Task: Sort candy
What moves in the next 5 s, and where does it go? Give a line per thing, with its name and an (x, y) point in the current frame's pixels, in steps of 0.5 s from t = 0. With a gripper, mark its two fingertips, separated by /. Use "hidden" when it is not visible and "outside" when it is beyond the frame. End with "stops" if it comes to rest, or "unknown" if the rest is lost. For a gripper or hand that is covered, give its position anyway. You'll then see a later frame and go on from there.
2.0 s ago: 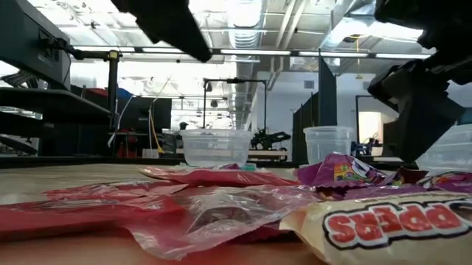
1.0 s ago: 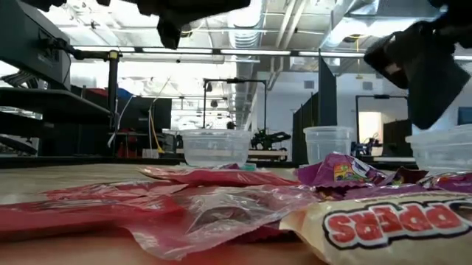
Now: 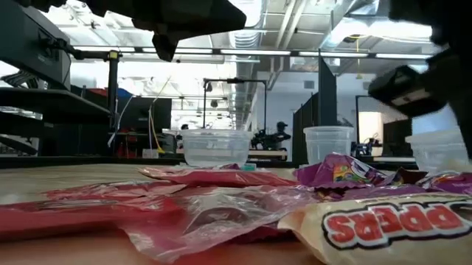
cream Whoppers packet: hidden (459, 60) (460, 95) (461, 131) (462, 166) stops
right gripper: (471, 184)/(471, 173) (471, 59)/(471, 53) (451, 72)/(448, 66) (430, 84)/(425, 79) (409, 97)/(403, 93) outside outside outside outside outside outside

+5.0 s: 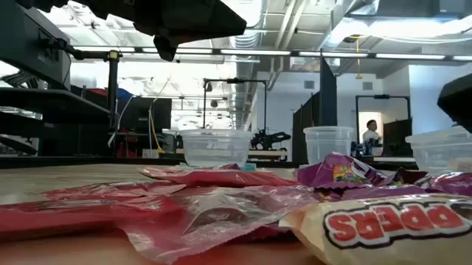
cream Whoppers packet: (392, 228) (396, 228) (401, 229) (404, 229) (404, 229) (404, 229) (419, 232) (432, 136) (445, 63) (455, 87) (462, 124)
purple Skittles packet: (310, 205) (310, 205) (310, 205) (309, 205) (305, 205) (301, 205) stops
purple Skittles packet: (341, 172) (341, 172) (340, 172) (339, 172) (334, 170) (329, 169) stops
purple Skittles packet: (385, 185) (384, 185) (383, 185) (381, 185) (371, 185) (361, 185) (355, 185) stops
purple Skittles packet: (387, 202) (387, 202) (387, 202) (384, 202) (370, 202) (356, 202) (363, 204) (403, 163) (439, 147) (454, 213) (454, 213)
clear and red candy wrapper: (215, 219) (215, 220) (214, 220) (212, 221) (209, 222) (205, 223) (199, 225) (196, 225) stops
right gripper: outside outside outside outside outside outside (429, 218)/(405, 205) (447, 146)/(426, 138) (461, 88)/(442, 85) outside outside

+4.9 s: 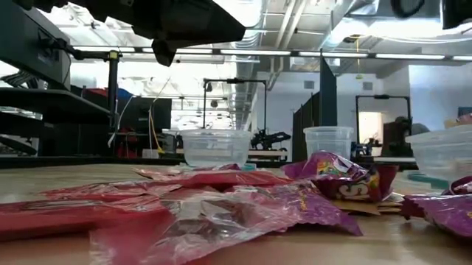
left gripper: (245, 34)/(241, 32) (245, 34)/(241, 32) (245, 34)/(241, 33) (245, 35)/(241, 33) (245, 35)/(241, 33) (248, 26)/(244, 24) (256, 22)/(252, 20) (264, 31)/(260, 30) (270, 66)/(265, 65) (252, 106)/(247, 103) (242, 132)/(237, 128)
right gripper: outside outside (448, 66)/(444, 61) (438, 64)/(433, 59) (435, 63)/(431, 58) (435, 63)/(431, 58) (433, 66)/(429, 61) (429, 70)/(424, 65) (431, 100)/(425, 94) (413, 105)/(413, 83) (403, 103)/(406, 75)

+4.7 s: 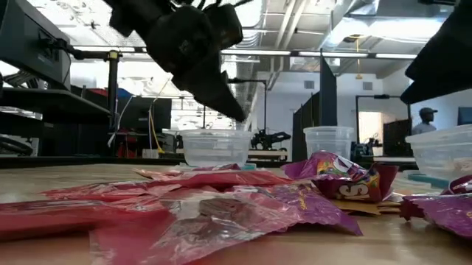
purple Skittles packet: (223, 169) (224, 168) (224, 167) (225, 165) (223, 158) (222, 152) (218, 160) stops
purple Skittles packet: (299, 206) (299, 206) (299, 206) (299, 206) (299, 206) (299, 206) (299, 206) (299, 206) (305, 207) (314, 189) (234, 79)
purple Skittles packet: (326, 168) (326, 168) (326, 168) (326, 168) (326, 168) (326, 168) (326, 168) (326, 168) (336, 169) (378, 176) (389, 180)
purple Skittles packet: (355, 185) (355, 185) (355, 185) (355, 185) (355, 185) (355, 185) (355, 185) (355, 185) (366, 187) (409, 194) (416, 199)
purple Skittles packet: (454, 213) (454, 213) (454, 213) (454, 213) (454, 213) (454, 213) (454, 213) (454, 213) (455, 213) (460, 214) (464, 214)
red candy packet: (218, 177) (218, 177) (218, 177) (218, 177) (218, 177) (218, 177) (218, 177) (218, 177) (222, 174) (236, 164) (241, 174)
clear and red candy wrapper: (194, 226) (194, 226) (194, 226) (194, 226) (194, 226) (194, 226) (194, 226) (194, 226) (191, 228) (179, 234) (180, 236)
left gripper: (243, 121)/(238, 116) (241, 139)/(236, 136) (240, 158)/(235, 155) (238, 166)/(232, 164) (231, 130)/(226, 127) (224, 94)/(221, 91) (214, 49)/(209, 46) (168, 96)/(189, 109) (296, 157)/(279, 157) (321, 201)/(316, 195) (237, 84)/(240, 80)
right gripper: (404, 102)/(406, 73) (403, 104)/(406, 76) (401, 105)/(405, 80) (401, 106)/(404, 83) (402, 107)/(406, 84) (403, 108)/(408, 85) (403, 107)/(408, 84) (412, 95)/(423, 58) (419, 71)/(436, 22) (415, 74)/(430, 28) (413, 79)/(426, 38)

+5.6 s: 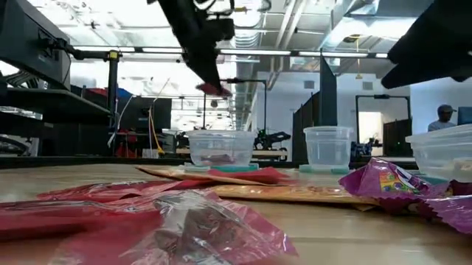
purple Skittles packet: (214, 90) (217, 153) stops
purple Skittles packet: (391, 180) (391, 180) (383, 185) (334, 163) (237, 91) (227, 94) (231, 154) stops
purple Skittles packet: (417, 199) (417, 199) (406, 200) (347, 171) (240, 96) (231, 98) (227, 156) stops
purple Skittles packet: (465, 214) (465, 214) (465, 214) (466, 214) (466, 214) (466, 214) (466, 214) (466, 214) (463, 214) (376, 166) (241, 91)
left gripper: (219, 92)/(221, 90) (211, 102)/(207, 99) (186, 91)/(182, 87) (166, 65)/(162, 61) (157, 13)/(153, 10) (149, 13)/(146, 10) stops
right gripper: (383, 85)/(389, 57) (373, 104)/(380, 70) (372, 151)/(370, 118) (343, 167)/(327, 156) (240, 93)/(236, 87) (227, 102)/(223, 96) (244, 82)/(235, 72) (384, 136)/(371, 127) (470, 188)/(455, 179) (383, 170)/(373, 161) (237, 96)/(233, 91)

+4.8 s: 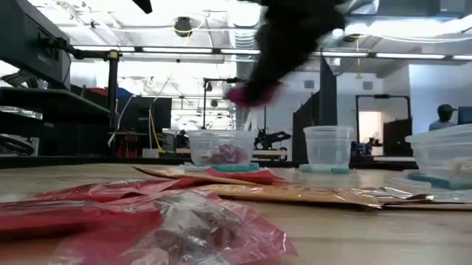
purple Skittles packet: (253, 94) (222, 86) (214, 150) stops
red candy packet: (237, 177) (237, 177) (237, 177) (237, 177) (238, 176) (240, 175) (254, 132) (269, 90) (295, 133) (299, 166) (294, 171)
left gripper: (150, 13)/(147, 11) (148, 17)/(145, 15) (145, 19)/(142, 17) (140, 19)/(137, 17) (136, 20)/(133, 17) (133, 21)/(131, 18) (132, 21)/(129, 19) (131, 22)/(127, 19) (125, 31)/(116, 26) (119, 41)/(106, 36) (118, 44)/(105, 40)
right gripper: (250, 99)/(246, 94) (218, 91)/(215, 86) (237, 86)/(227, 81) (251, 139)/(240, 132) (255, 172)/(244, 166) (242, 177)/(236, 173) (257, 131)/(252, 127) (272, 84)/(267, 81) (304, 68)/(300, 66) (314, 86)/(309, 83) (298, 131)/(292, 129)

